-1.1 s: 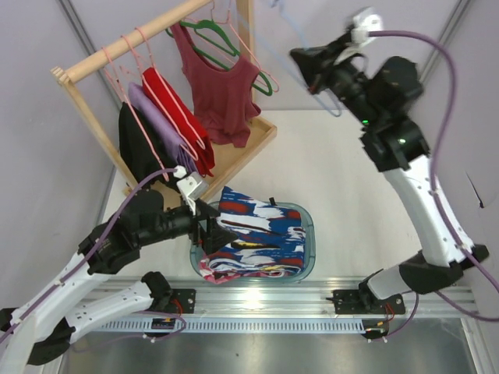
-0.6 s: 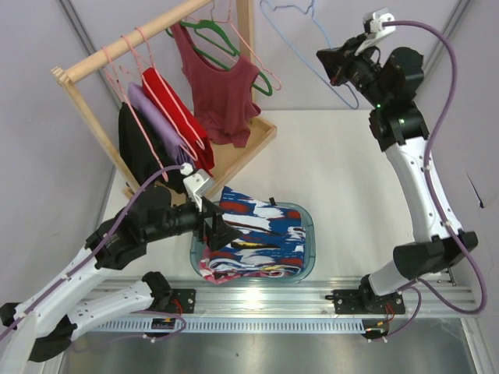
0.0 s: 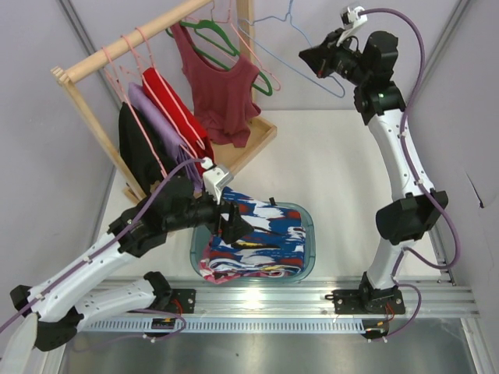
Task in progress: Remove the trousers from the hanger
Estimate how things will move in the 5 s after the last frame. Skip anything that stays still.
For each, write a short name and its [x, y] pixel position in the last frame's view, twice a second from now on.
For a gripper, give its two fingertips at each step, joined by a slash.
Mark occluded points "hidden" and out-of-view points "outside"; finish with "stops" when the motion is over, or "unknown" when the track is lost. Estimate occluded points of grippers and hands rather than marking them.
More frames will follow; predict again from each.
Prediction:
light blue wire hanger: [292, 44] [271, 39] [250, 43] [284, 42] [295, 68] [296, 84] [294, 91] [293, 92] [292, 89] [294, 87] [303, 76]
robot's left gripper: [235, 210]/[253, 228] [238, 208]/[256, 225] [237, 202]/[257, 218] [236, 154]/[260, 171] [244, 76]/[267, 82] [294, 87]/[315, 75] [313, 83]/[326, 71] [322, 81]/[322, 81] [317, 77]/[317, 77] [316, 76]/[316, 76] [307, 88]/[322, 66]
robot's right gripper: [301, 54]/[301, 54] [282, 45]/[282, 45] [258, 53]/[258, 53] [289, 38]/[289, 38] [308, 80]/[308, 80] [304, 98]/[304, 98] [302, 106]/[303, 106] [305, 110]/[306, 109] [313, 122]/[319, 118] [315, 124]/[315, 124] [321, 121]/[321, 121]

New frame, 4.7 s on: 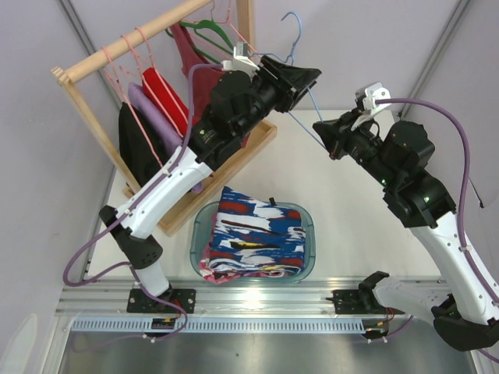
light blue wire hanger: [295, 86] [308, 70] [298, 56] [286, 45] [270, 37] [250, 34] [237, 34] [240, 37] [245, 39] [240, 38] [236, 37]
robot's left gripper: [313, 81]/[318, 72] [287, 91]/[305, 74] [211, 134]/[234, 142] [228, 177]/[247, 192] [231, 184]/[248, 202] [232, 185]/[250, 204] [230, 190]/[249, 209] [224, 190]/[242, 208] [197, 194]/[219, 209] [180, 216]/[205, 222] [180, 232]/[204, 232]
robot's right gripper: [317, 123]/[317, 123] [333, 111]/[333, 111] [331, 83]/[331, 83] [316, 73]/[316, 73] [295, 59]/[295, 59] [275, 55]/[275, 55] [256, 59]/[256, 59] [254, 70]/[275, 55] [305, 58]/[336, 39] [316, 171]/[339, 167] [311, 220]/[330, 220]

